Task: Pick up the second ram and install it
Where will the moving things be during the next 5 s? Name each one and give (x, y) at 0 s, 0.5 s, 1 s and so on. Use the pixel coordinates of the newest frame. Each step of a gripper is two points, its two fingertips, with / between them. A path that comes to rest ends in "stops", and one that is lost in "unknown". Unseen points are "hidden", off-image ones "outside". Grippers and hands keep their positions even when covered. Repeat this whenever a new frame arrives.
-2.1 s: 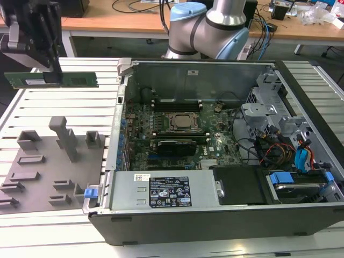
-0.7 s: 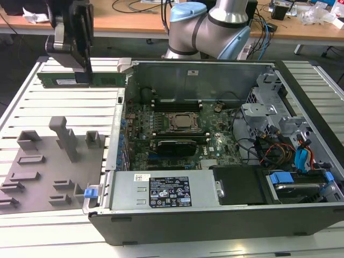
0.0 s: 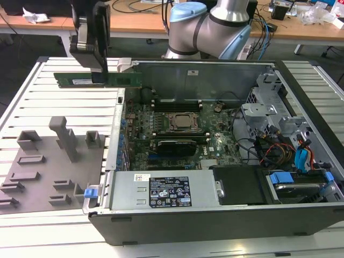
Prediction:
green RAM stick: (98, 80) (111, 80) (123, 80) (133, 80) (142, 80) (153, 80) (164, 80) (174, 80) (184, 80) (193, 78) (199, 76)
gripper: (87, 104)/(87, 106) (100, 103)/(100, 105) (111, 102)/(110, 104) (119, 102)/(119, 103) (134, 100)/(133, 102) (145, 100)/(145, 101) (154, 99)/(154, 101) (164, 98)/(165, 100) (176, 97)/(176, 99) (187, 97)/(187, 98) (190, 92)/(190, 94)

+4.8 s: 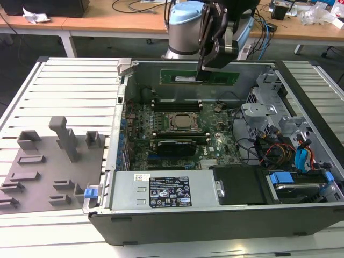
green RAM stick: (199, 77) (200, 75) (202, 75) (205, 76) (208, 79) (211, 83) (214, 86) (216, 90) (216, 92) (216, 94) (216, 97)
gripper: (190, 95)/(190, 96) (191, 90)/(191, 92) (194, 88)/(195, 90) (199, 90)/(199, 91) (203, 93)/(203, 94) (207, 95)/(208, 97) (212, 98)/(212, 99) (212, 102)/(212, 103) (211, 104)/(212, 106) (211, 108)/(212, 109) (211, 109)/(212, 110)

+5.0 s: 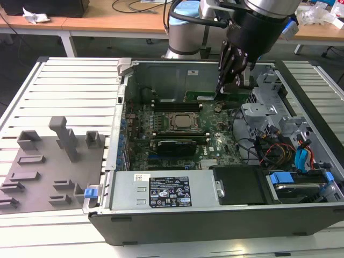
green RAM stick: (216, 97) (216, 97) (216, 98) (216, 99) (215, 100) (215, 101) (215, 101) (214, 102) stops
gripper: (211, 109)/(212, 110) (211, 109)/(212, 110) (211, 109)/(212, 110) (211, 112)/(211, 113) (211, 112)/(211, 114) (211, 113)/(211, 114) (211, 113)/(211, 115) (210, 114)/(211, 115) stops

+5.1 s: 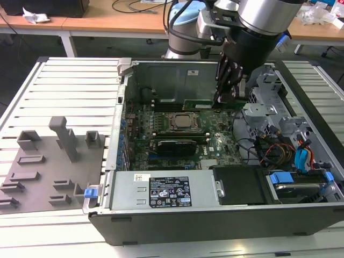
green RAM stick: (214, 105) (214, 106) (213, 107) (213, 108) (208, 110) (205, 110) (205, 112) (205, 113) (204, 114) stops
gripper: (210, 116)/(210, 118) (210, 118)/(210, 120) (209, 119)/(210, 121) (209, 120)/(210, 121) (203, 121)/(203, 123) (201, 122)/(202, 123) (201, 123)/(202, 125) (201, 125)/(201, 126) (201, 126)/(201, 127) stops

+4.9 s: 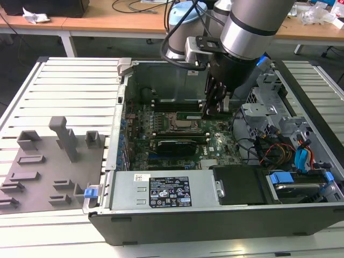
green RAM stick: (204, 116) (204, 117) (204, 119) (203, 120) (198, 121) (194, 122) (190, 123) (187, 124) (185, 126) (184, 128) (182, 130)
gripper: (201, 127)/(201, 129) (200, 129)/(201, 130) (200, 130)/(200, 132) (200, 132)/(200, 133) (198, 132)/(198, 133) (188, 133)/(188, 134) (185, 134)/(185, 135) (182, 136)/(183, 138) (181, 138)/(181, 139) (179, 139)/(180, 140) (179, 141)/(179, 142)

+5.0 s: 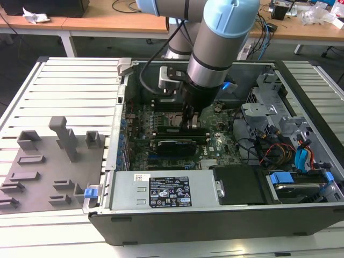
gripper: (179, 141)/(179, 142) (179, 142)/(179, 143) (179, 142)/(179, 143) (179, 143)/(179, 144) (179, 143)/(179, 144) (179, 143)/(179, 145) (179, 143)/(179, 145) (179, 136)/(179, 140) (179, 133)/(179, 133) (179, 133)/(179, 133) (184, 133)/(184, 133)

